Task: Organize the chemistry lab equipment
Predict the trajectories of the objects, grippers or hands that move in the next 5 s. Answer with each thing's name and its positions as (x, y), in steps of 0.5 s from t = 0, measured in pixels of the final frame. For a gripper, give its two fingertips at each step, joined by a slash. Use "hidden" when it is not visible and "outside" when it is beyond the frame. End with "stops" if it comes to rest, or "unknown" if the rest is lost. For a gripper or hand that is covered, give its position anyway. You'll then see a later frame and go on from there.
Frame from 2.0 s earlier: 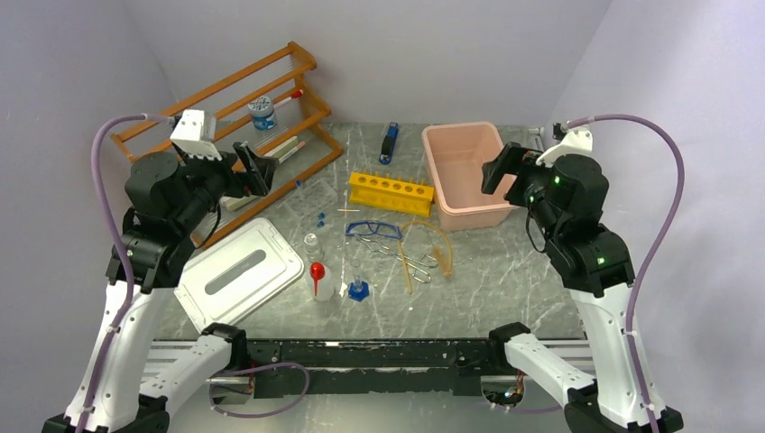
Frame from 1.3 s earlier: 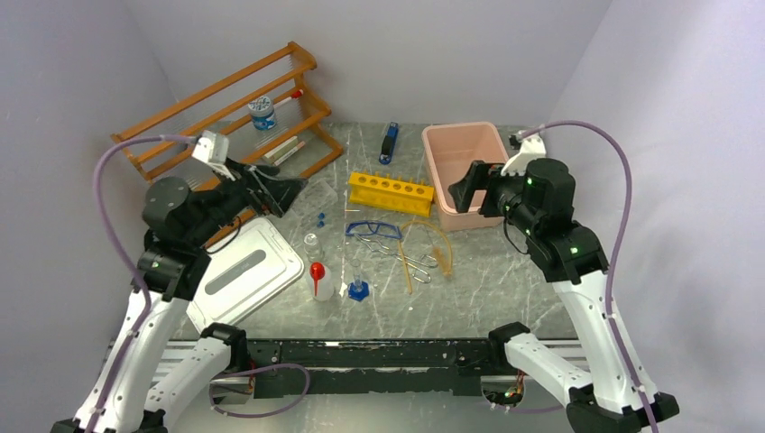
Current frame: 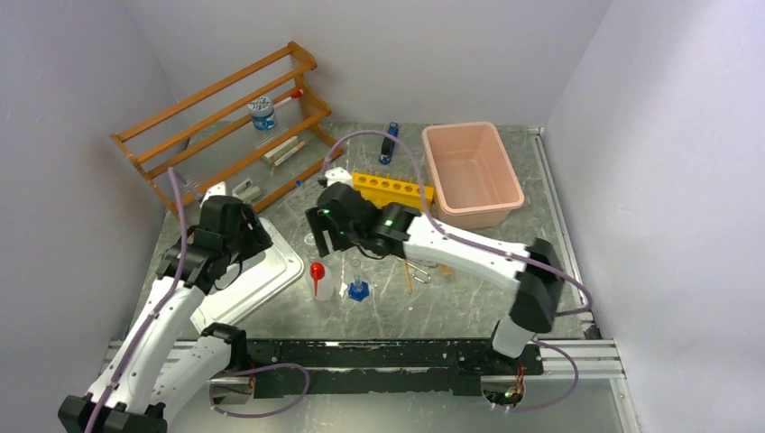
small clear glass flask: (312, 243) hidden hidden hidden hidden hidden hidden hidden hidden hidden (445, 160)
robot's left gripper: (246, 247)/(268, 236) (205, 239)/(230, 223) (194, 242)/(220, 224) (193, 242)/(220, 225) (199, 240)/(226, 224) (236, 214)/(263, 207) (268, 195)/(293, 193) (279, 182)/(303, 180) (281, 173)/(305, 172) (289, 165)/(312, 164) (286, 158)/(310, 158)
robot's right gripper: (317, 243)/(346, 230) (296, 249)/(324, 235) (300, 255)/(319, 244) (302, 254)/(316, 245) (295, 220)/(312, 212) (411, 125)/(430, 126) (440, 149)/(456, 152) (441, 162)/(456, 164) (439, 167)/(453, 164) (435, 166)/(453, 163) (441, 139)/(465, 139)

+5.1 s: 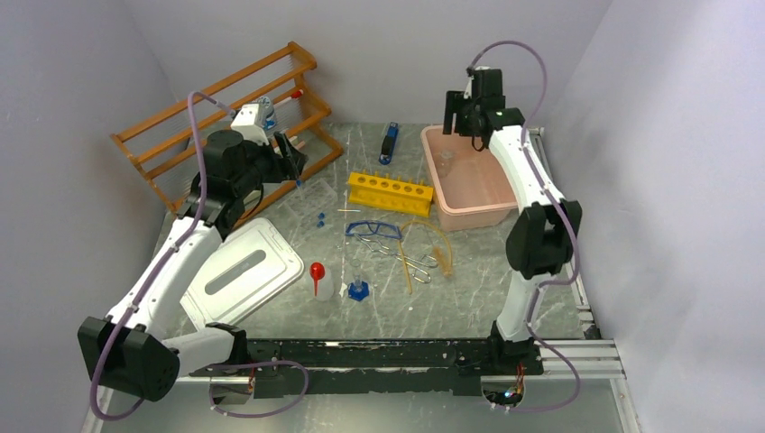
wash bottle with red cap: (320, 282) (320, 282) (320, 282) (320, 282) (320, 282) (333, 209) (342, 160) hidden (456, 178) (453, 184) (453, 184)
robot's left gripper: (282, 156)/(306, 156) (249, 162)/(278, 157) (199, 136)/(233, 123) (202, 132)/(237, 121) (212, 131)/(245, 121) (210, 125)/(246, 117) (269, 104)/(300, 117) (293, 97)/(320, 107) (296, 92)/(322, 100) stops
robot's right gripper: (446, 128)/(471, 129) (359, 173)/(393, 166) (301, 266)/(332, 245) (305, 288)/(328, 269) (309, 290)/(327, 275) (294, 261)/(314, 246) (389, 130)/(413, 126) (467, 154)/(490, 156) (448, 180)/(468, 180) (445, 182)/(464, 182) (441, 185)/(467, 184)

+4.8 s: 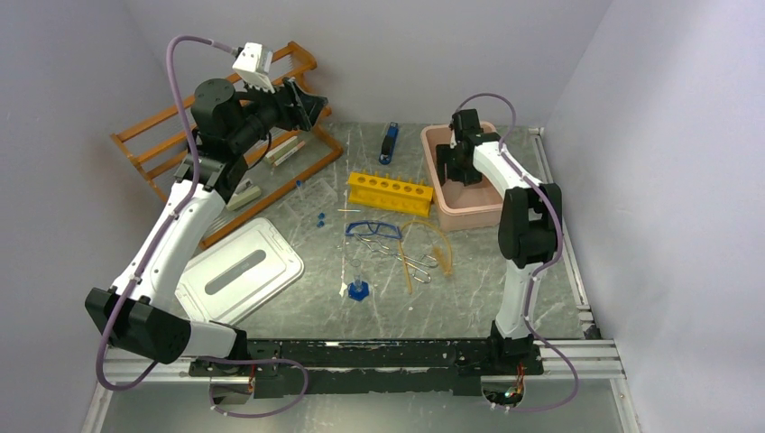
robot's left gripper: (301, 93)/(327, 99) (298, 90)/(325, 97) (293, 113)/(319, 117) (281, 160)/(306, 157) (267, 184)/(293, 182) (254, 192)/(281, 188) (251, 189)/(280, 184) (245, 186)/(276, 181) (233, 171)/(266, 166) (246, 172)/(277, 167) (252, 173)/(282, 169)
robot's right gripper: (442, 185)/(464, 184) (444, 168)/(473, 169) (416, 157)/(440, 151) (367, 227)/(381, 220) (349, 254)/(361, 249) (348, 263)/(360, 257) (350, 261)/(359, 255) (351, 255)/(353, 253) (346, 224)/(347, 223) (415, 135)/(417, 135) (484, 154)/(486, 154)

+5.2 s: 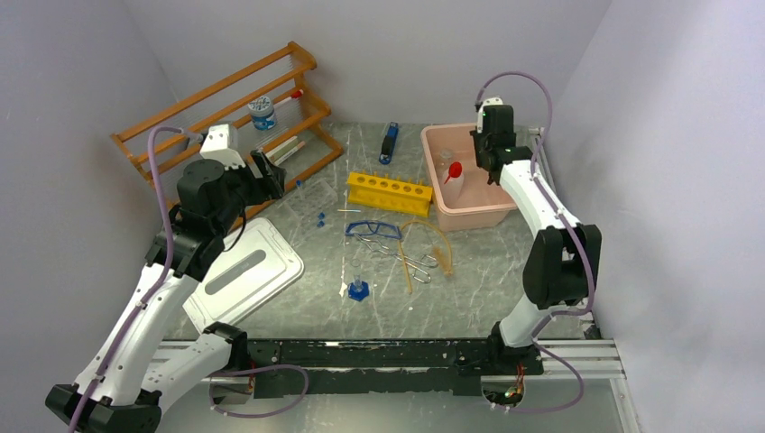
graduated cylinder with blue base: (359, 286) (359, 286) (359, 286) (359, 286) (359, 286) (359, 286) (359, 286) (361, 279) (371, 255) (378, 242) (381, 241)
robot's left gripper: (253, 173)/(284, 169) (257, 174)/(287, 170) (262, 176)/(292, 172) (264, 176)/(293, 173) (278, 176)/(306, 177) (326, 223)/(341, 246) (347, 252)/(355, 277) (361, 265)/(365, 279) (368, 254)/(370, 260) (371, 211)/(375, 215) (374, 215)/(377, 217)
robot's right gripper: (487, 155)/(488, 155) (476, 170)/(478, 170) (474, 181)/(477, 180) (471, 184)/(479, 182) (478, 153)/(495, 154) (451, 137)/(474, 139) (428, 166)/(450, 167) (422, 173)/(442, 174) (409, 194)/(428, 190) (390, 221)/(405, 205) (374, 241)/(384, 223)

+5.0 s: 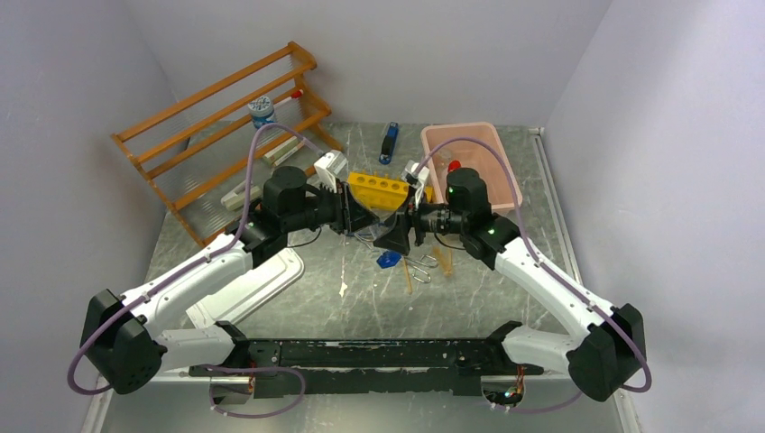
graduated cylinder with blue base: (381, 242) (381, 238) (384, 234) (400, 214) (426, 185) hidden (480, 191) (479, 193) (478, 195) (478, 195) hidden
robot's left gripper: (374, 215)/(377, 217) (373, 211)/(377, 212) (374, 206)/(377, 207) (361, 194)/(379, 197) (323, 170)/(350, 172) (326, 181)/(352, 183) (326, 183)/(352, 187) (328, 185)/(353, 189) (328, 186)/(353, 191) (319, 185)/(346, 191) (301, 180)/(331, 185)
robot's right gripper: (374, 241)/(384, 223) (374, 230)/(378, 223) (373, 229)/(381, 217) (384, 211)/(388, 208) (457, 150)/(464, 149) (486, 171)/(492, 171) (477, 180)/(483, 179) (473, 184)/(480, 183) (470, 180)/(483, 178) (472, 148)/(490, 148) (424, 150)/(446, 145)

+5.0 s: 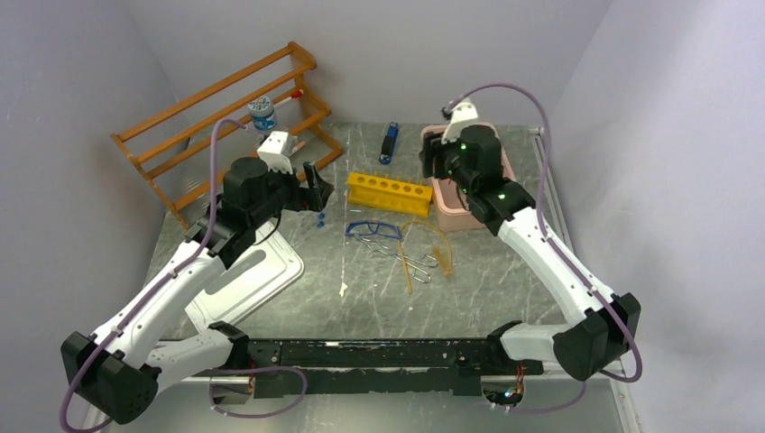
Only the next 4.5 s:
amber rubber tubing: (422, 246) (422, 246) (422, 246) (422, 246) (423, 243) (424, 230) (430, 192) (454, 153) (474, 175) hidden
robot's right gripper: (420, 153)/(442, 148) (389, 226)/(403, 223) (396, 246)/(407, 245) (397, 246)/(404, 245) (402, 243)/(402, 243) (407, 206)/(407, 206) (419, 159)/(419, 159) (462, 109)/(462, 109) (478, 138)/(479, 138) (481, 163)/(481, 163)

